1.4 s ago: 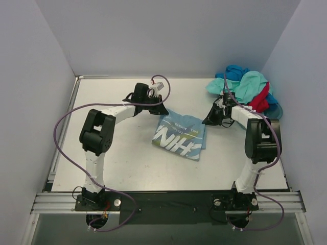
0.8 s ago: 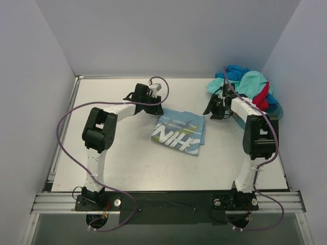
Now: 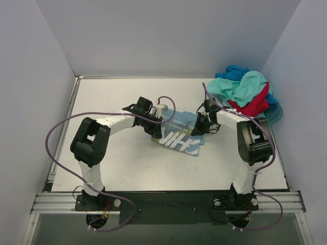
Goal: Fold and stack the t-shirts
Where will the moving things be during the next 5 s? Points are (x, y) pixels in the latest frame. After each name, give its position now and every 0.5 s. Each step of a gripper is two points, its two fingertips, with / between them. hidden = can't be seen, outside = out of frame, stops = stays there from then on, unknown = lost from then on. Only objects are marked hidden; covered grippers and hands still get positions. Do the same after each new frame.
folded blue t-shirt with white lettering: (179, 131) (179, 131) (179, 131) (178, 131) (176, 131) (133, 139) (105, 154) (90, 162) (85, 163) (84, 163) (81, 163)
robot's left gripper: (162, 136)/(162, 136) (154, 139)/(154, 139) (151, 125)/(159, 126) (156, 126)/(163, 125) (158, 128)/(158, 128) (113, 135)/(113, 135) (84, 152)/(84, 152) (68, 161)/(68, 161) (58, 149)/(62, 152) (70, 145)/(70, 145) (65, 150)/(65, 150)
robot's right gripper: (191, 134)/(193, 134) (195, 131)/(196, 131) (196, 132)/(206, 135) (199, 135)/(200, 136) (197, 131)/(205, 135) (203, 128)/(213, 131) (205, 131)/(215, 134) (206, 129)/(216, 131) stops

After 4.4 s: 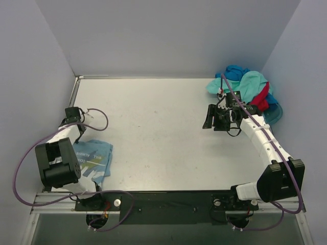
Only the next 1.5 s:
robot's left gripper: (68, 141)/(68, 141) (67, 149)/(67, 149) (65, 129)/(76, 134) (100, 125)/(115, 131)
robot's right gripper: (204, 127)/(214, 129) (204, 127)/(214, 129) (206, 126)/(217, 128) (217, 137)/(228, 140)

